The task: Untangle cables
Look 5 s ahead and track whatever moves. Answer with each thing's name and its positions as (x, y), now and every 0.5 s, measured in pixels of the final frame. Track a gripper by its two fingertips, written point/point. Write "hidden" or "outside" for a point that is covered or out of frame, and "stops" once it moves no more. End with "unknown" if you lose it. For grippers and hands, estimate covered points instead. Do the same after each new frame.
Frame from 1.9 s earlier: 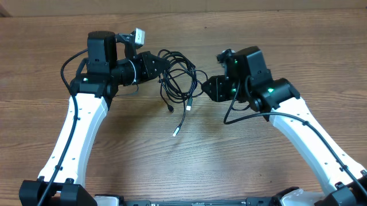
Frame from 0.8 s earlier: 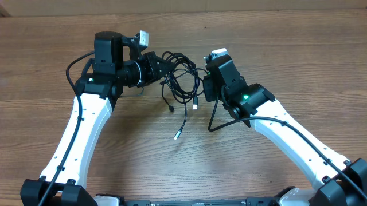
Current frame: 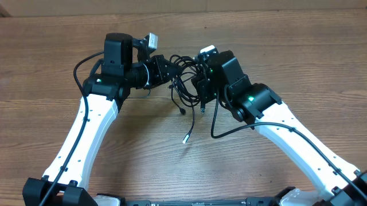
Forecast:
short black cable: (186, 83) (187, 85) (183, 85) (173, 77) (183, 81) (187, 82) (183, 78) (176, 76) (177, 78) (178, 80) (181, 78)
black cable with silver plugs: (189, 91) (189, 93) (186, 89) (178, 81) (185, 86) (187, 88) (184, 85) (178, 82) (179, 84) (181, 86) (184, 83)
long black USB cable: (189, 81) (190, 83) (188, 81) (180, 74) (187, 80) (192, 82) (193, 79) (187, 83) (186, 82) (186, 83) (191, 81)
robot's left gripper: (179, 69)/(179, 68) (183, 71)/(183, 70) (178, 64)/(178, 64) (170, 60)/(171, 60) (178, 68)/(178, 68) (181, 71)/(181, 71) (173, 70)/(173, 70) (168, 65)/(168, 65) (170, 64)/(170, 64) stops
robot's right gripper: (195, 81)/(206, 75) (201, 77)/(201, 77) (201, 96)/(201, 96) (205, 102)/(205, 102) (201, 91)/(209, 88) (218, 80)/(228, 77) (235, 74)/(246, 74) (236, 78)/(249, 81) (207, 86)/(221, 81) (210, 79)/(225, 75) (204, 84)/(219, 79)

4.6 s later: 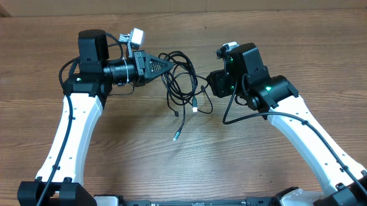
short black cable: (178, 81) (182, 77) (185, 74) (185, 71) (182, 67) (182, 73) (193, 77) (193, 77) (185, 82) (176, 77) (182, 71)
black cable with silver plugs: (181, 86) (184, 82) (187, 78) (188, 75) (185, 72) (183, 77) (193, 81) (193, 81) (185, 88) (177, 84) (183, 78)
long black USB cable: (186, 83) (193, 80) (200, 77) (204, 74) (202, 73) (192, 78) (200, 82) (198, 82) (193, 86) (193, 85) (197, 89)
robot's left gripper: (171, 65)/(171, 65) (172, 64)/(172, 64) (175, 65)/(175, 65) (173, 58)/(173, 58) (169, 58)/(169, 58) (177, 65)/(177, 65) (189, 71)/(189, 71) (190, 71)/(190, 71) (181, 75)/(181, 75) (168, 69)/(168, 69) (179, 63)/(179, 63)
robot's right gripper: (209, 80)/(224, 75) (204, 76)/(219, 71) (232, 66)/(249, 66) (248, 81)/(265, 85) (249, 87)/(269, 97) (219, 73)/(236, 75) (217, 68)/(223, 80) (212, 73)/(214, 77) (216, 65)/(216, 65) (242, 76)/(242, 76) (238, 76)/(248, 86)

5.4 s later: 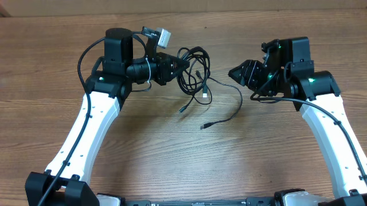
short black cable: (193, 71) (198, 68) (202, 64) (202, 65) (198, 68) (196, 70) (195, 74) (197, 77) (204, 73) (206, 70) (207, 67)
black cable with silver plugs: (194, 77) (198, 72) (203, 67) (203, 66) (200, 69) (198, 72) (197, 77) (200, 81) (209, 79) (213, 81) (217, 82)
long black USB cable: (206, 88) (210, 86) (215, 84) (217, 85) (217, 88) (215, 90) (213, 93) (216, 96) (222, 96) (224, 96) (226, 96)
robot's left gripper: (188, 64)/(188, 64) (192, 60)/(192, 60) (194, 57)/(194, 57) (192, 70)/(192, 70) (194, 72)/(200, 74) (178, 48)/(190, 57) (187, 48)/(199, 63) (192, 57)/(197, 63) (192, 52)/(192, 52) (200, 58)/(200, 58) (203, 50)/(203, 50)
robot's right gripper: (231, 75)/(242, 80) (222, 82)/(232, 83) (215, 79)/(217, 79) (217, 66)/(217, 66) (206, 69)/(206, 69) (214, 73)/(214, 73) (214, 80)/(214, 80) (210, 83)/(211, 83) (211, 88)/(219, 89) (214, 78)/(231, 86) (231, 88)/(249, 98)

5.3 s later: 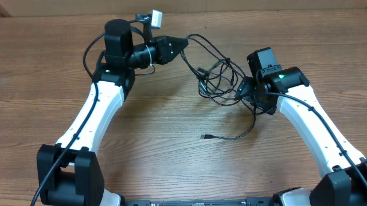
short black cable: (208, 65) (206, 68) (203, 72) (201, 67) (199, 59) (191, 58) (193, 58) (194, 58) (183, 47) (139, 47) (63, 56)
black cable with silver plugs: (220, 83) (216, 83) (213, 82) (213, 86) (217, 93) (226, 100) (224, 104) (222, 109) (232, 104) (247, 101) (259, 101)
long black USB cable: (227, 96) (224, 95) (221, 94) (218, 99) (219, 105) (227, 108) (224, 111) (220, 114) (228, 112) (239, 111) (249, 109)
robot's left gripper: (185, 41)/(185, 41) (187, 47)/(187, 47) (201, 50)/(201, 50) (203, 38)/(203, 38) (174, 18)/(174, 18) (163, 24)/(163, 24) (177, 28)/(177, 28) (179, 15)/(179, 15) outside outside (29, 6)/(29, 6)
robot's right gripper: (243, 94)/(263, 104) (235, 83)/(259, 94) (213, 61)/(232, 77) (220, 79)/(221, 79) (248, 104)/(248, 104) (268, 93)/(277, 98) (226, 55)/(242, 67) (187, 77)/(193, 81) (240, 98)/(240, 98) (304, 100)/(304, 100) (313, 102)/(313, 103)

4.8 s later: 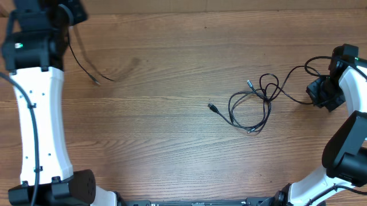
short black cable: (83, 57) (32, 54) (45, 67) (46, 74) (57, 71) (64, 67) stops
black cable with silver plugs: (260, 101) (258, 102) (256, 102) (256, 102) (256, 102) (255, 95) (255, 85) (254, 74) (251, 70) (246, 71) (238, 70)
long black USB cable: (249, 109) (248, 109) (247, 109) (247, 109) (247, 109) (247, 105) (247, 98) (246, 91) (244, 90) (240, 93) (234, 95)
robot's left gripper: (66, 1)/(66, 1) outside (38, 26)/(38, 26) (40, 53)/(59, 38) (14, 24)/(37, 6) outside (156, 9)/(182, 4) (194, 17)/(213, 27) (225, 19)/(232, 38) (242, 23)/(243, 33) (238, 16)/(238, 16)
robot's right gripper: (316, 104)/(316, 104) (306, 100)/(306, 100) (294, 96)/(295, 97) (293, 96)/(294, 97) (293, 92)/(296, 96) (288, 94)/(288, 95) (280, 58)/(280, 58) (268, 35)/(268, 35) (260, 28)/(260, 28) (257, 27)/(257, 27) (257, 27)/(258, 30)

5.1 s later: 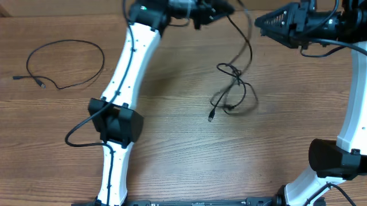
black cable with silver plugs: (236, 70) (212, 51) (210, 49) (208, 47) (209, 38) (216, 35) (241, 64) (230, 65) (231, 70) (228, 73) (227, 72)
long black USB cable: (233, 95) (216, 68) (218, 62) (218, 57) (237, 60) (266, 70) (290, 85) (268, 80) (261, 71) (253, 66) (251, 65)
robot's left gripper: (229, 7)/(229, 7) outside outside outside outside outside outside outside (185, 15)/(212, 11) (217, 51)/(237, 50) (230, 63)/(240, 60)
robot's right gripper: (258, 26)/(263, 32) (257, 36)/(277, 43) (214, 65)/(237, 66) (214, 62)/(221, 61) (249, 79)/(249, 79) (302, 86)/(302, 86) (317, 98)/(317, 98) (289, 68)/(289, 68) (277, 54)/(277, 54) (272, 51)/(272, 51) (271, 50)/(271, 50)

